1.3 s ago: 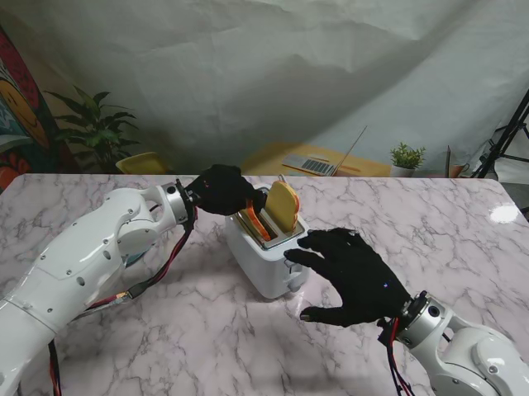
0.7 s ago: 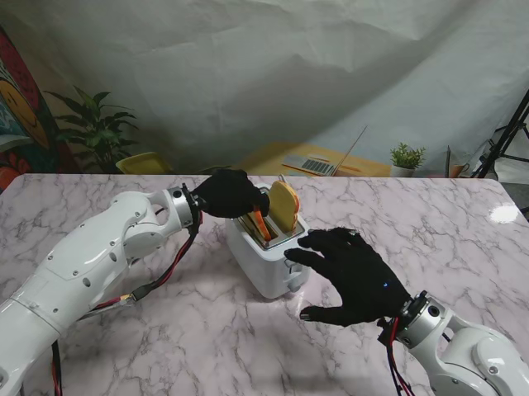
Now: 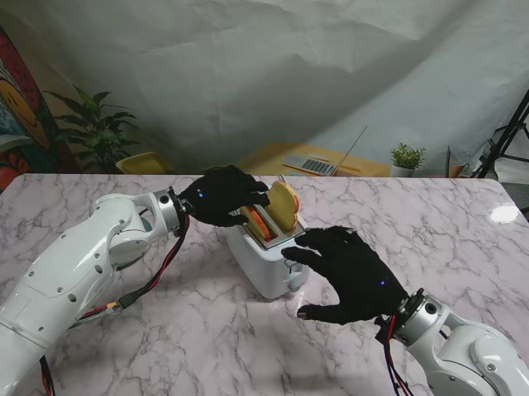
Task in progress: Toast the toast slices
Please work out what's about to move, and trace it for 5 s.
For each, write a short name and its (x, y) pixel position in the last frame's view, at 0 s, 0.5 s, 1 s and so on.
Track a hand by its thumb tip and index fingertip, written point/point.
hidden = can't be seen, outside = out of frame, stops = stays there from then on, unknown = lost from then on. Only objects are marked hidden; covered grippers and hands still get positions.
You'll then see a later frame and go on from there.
yellow toast slice: (282, 207) (282, 207) (282, 207) (282, 207) (282, 207) (281, 210) (279, 215) stops
gray toaster lever: (295, 260) (295, 260) (295, 260) (295, 260) (295, 260) (294, 265) (293, 272) stops
left black-gloved robot hand: (247, 220)/(269, 202) (226, 224)/(244, 173) (212, 234)/(218, 186) (213, 242)/(214, 197) (214, 245)/(215, 201) (216, 246)/(217, 202) (216, 244)/(217, 201) (216, 242)/(217, 199) (214, 241)/(214, 197) (202, 242)/(196, 195) (191, 249)/(180, 201)
right black-gloved robot hand: (298, 314)/(281, 252) (296, 314)/(280, 251) (294, 317)/(279, 255) (293, 323)/(280, 265) (291, 321)/(282, 268) (289, 322)/(282, 272) (289, 329)/(282, 283) (290, 331)/(282, 286) (294, 328)/(286, 279) (302, 310)/(299, 255) (311, 296)/(313, 236)

